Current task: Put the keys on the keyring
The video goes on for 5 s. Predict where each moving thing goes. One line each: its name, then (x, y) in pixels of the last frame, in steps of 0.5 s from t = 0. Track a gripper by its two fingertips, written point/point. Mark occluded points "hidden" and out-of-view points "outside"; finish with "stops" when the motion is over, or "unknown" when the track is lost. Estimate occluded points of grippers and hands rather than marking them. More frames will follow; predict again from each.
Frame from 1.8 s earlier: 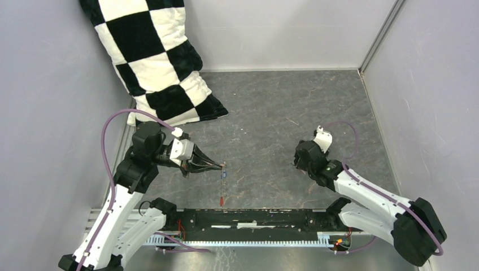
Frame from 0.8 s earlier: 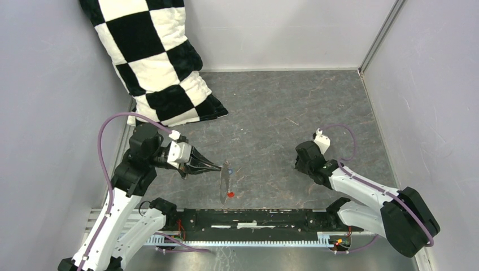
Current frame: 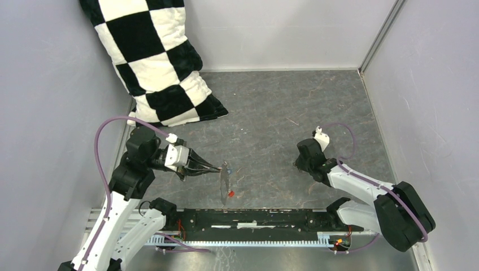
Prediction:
key with black tag: hidden hidden (290, 158) (272, 157) (249, 156) (237, 156) (232, 164) (229, 168) (226, 169) (224, 169) (221, 169)
robot's right gripper: (298, 160)/(300, 161) (299, 159)/(300, 159) (296, 156)/(296, 156) (264, 146)/(264, 146) (245, 149)/(245, 149) (240, 153)/(240, 153) (234, 164)/(234, 164) (229, 170)/(229, 170) (227, 169)/(227, 169) stops

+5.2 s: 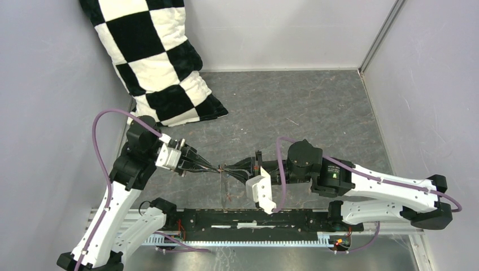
robot's right gripper: (222, 170)/(222, 170) (222, 170)/(222, 170) (221, 170)/(221, 170) (217, 168)/(217, 168) (214, 167)/(214, 167) (211, 165)/(211, 165) (211, 165)/(210, 161) (212, 165)/(209, 158) (214, 162)/(211, 152) (214, 166)/(211, 155) (215, 167)/(211, 155)

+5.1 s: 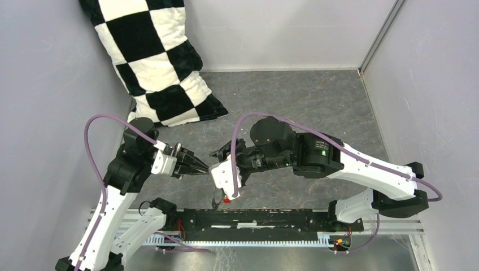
large metal keyring with red and blue tags: (218, 190) (218, 191) (219, 191) (219, 191) (219, 191) (218, 191) (218, 191) (219, 189) (219, 189) (220, 185) (215, 155)
robot's left gripper: (218, 174)/(218, 174) (218, 174)/(218, 174) (218, 174)/(218, 174) (218, 175)/(218, 175) (218, 175)/(218, 175) (218, 174)/(218, 174) (218, 174)/(218, 174) (217, 175)/(217, 175) (216, 177)/(216, 177) (218, 175)/(218, 175) (212, 140)/(212, 140)
robot's right gripper: (215, 168)/(210, 155) (216, 168)/(211, 154) (217, 168)/(211, 154) (215, 168)/(208, 155) (216, 168)/(208, 155) (216, 167)/(207, 154) (217, 167)/(207, 153) (222, 166)/(212, 151) (222, 164)/(214, 149) (256, 141)/(265, 120) (235, 131)/(239, 118)

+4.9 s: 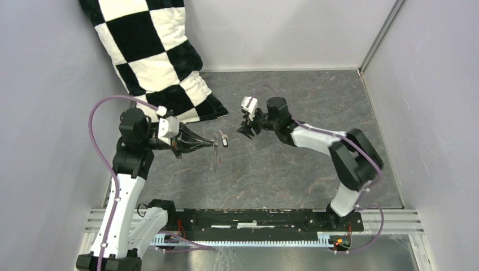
large metal keyring with red and blue tags: (216, 155) (214, 158) (214, 163) (213, 162) (213, 165) (216, 178) (217, 180) (217, 176) (217, 183) (216, 189) (216, 188)
key with black tag: (224, 140) (224, 140) (224, 140) (225, 139) (232, 139) (238, 147) (236, 159) (231, 166) (227, 168) (223, 170) (220, 168)
robot's left gripper: (212, 143)/(212, 143) (209, 140)/(209, 140) (209, 147)/(209, 147) (209, 150)/(209, 150) (209, 153)/(209, 153) (210, 163)/(210, 163) (214, 169)/(214, 169) stops
robot's right gripper: (238, 130)/(243, 118) (220, 131)/(221, 119) (221, 140)/(222, 129) (223, 136)/(224, 132) (225, 133)/(225, 133) (239, 136)/(239, 136) (233, 162)/(233, 162) (228, 164)/(228, 164) (223, 168)/(223, 168) stops

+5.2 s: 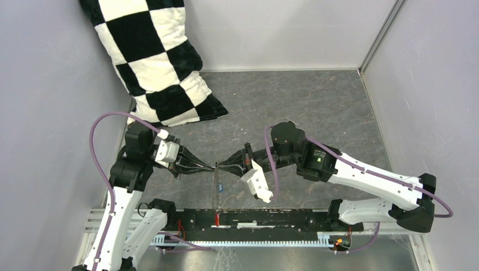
key with black tag: (219, 167) (217, 168) (216, 169) (215, 168) (215, 165) (213, 164) (211, 163) (212, 169) (211, 170) (211, 202) hidden
robot's right gripper: (218, 167)/(218, 167) (215, 166)/(215, 166) (212, 166)/(212, 166) (212, 166)/(212, 166) (212, 164)/(212, 164) (212, 164)/(212, 164) (212, 165)/(212, 165) (212, 165)/(212, 165) (211, 164)/(211, 164) (203, 167)/(201, 164) (203, 165)/(200, 161)

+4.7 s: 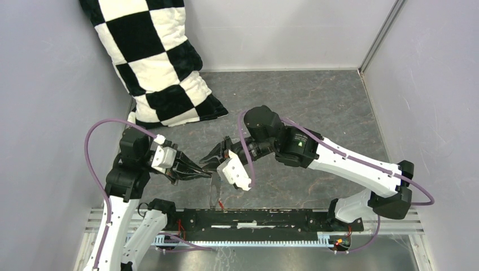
large metal keyring with red and blue tags: (215, 190) (215, 191) (215, 190) (215, 189) (214, 187) (214, 188) (214, 184) (215, 164) (213, 167) stops
key with black tag: (213, 204) hidden hidden (210, 205) (211, 199) (211, 207) (216, 213) (216, 213) (216, 213) hidden hidden
robot's left gripper: (212, 175)/(212, 175) (212, 175)/(212, 175) (212, 175)/(212, 175) (211, 174)/(211, 174) (211, 174)/(211, 174) (211, 175)/(211, 175) (210, 167)/(210, 167) (210, 151)/(210, 151) (209, 153)/(209, 153) (207, 155)/(207, 155) (205, 154)/(205, 154)
robot's right gripper: (203, 167)/(200, 162) (203, 166)/(199, 160) (204, 166)/(199, 160) (205, 166)/(200, 155) (210, 164)/(203, 150) (210, 154)/(207, 146) (251, 156)/(255, 142) (233, 208)/(232, 196) (212, 225)/(209, 216) (210, 221)/(209, 215) (212, 209)/(212, 209)

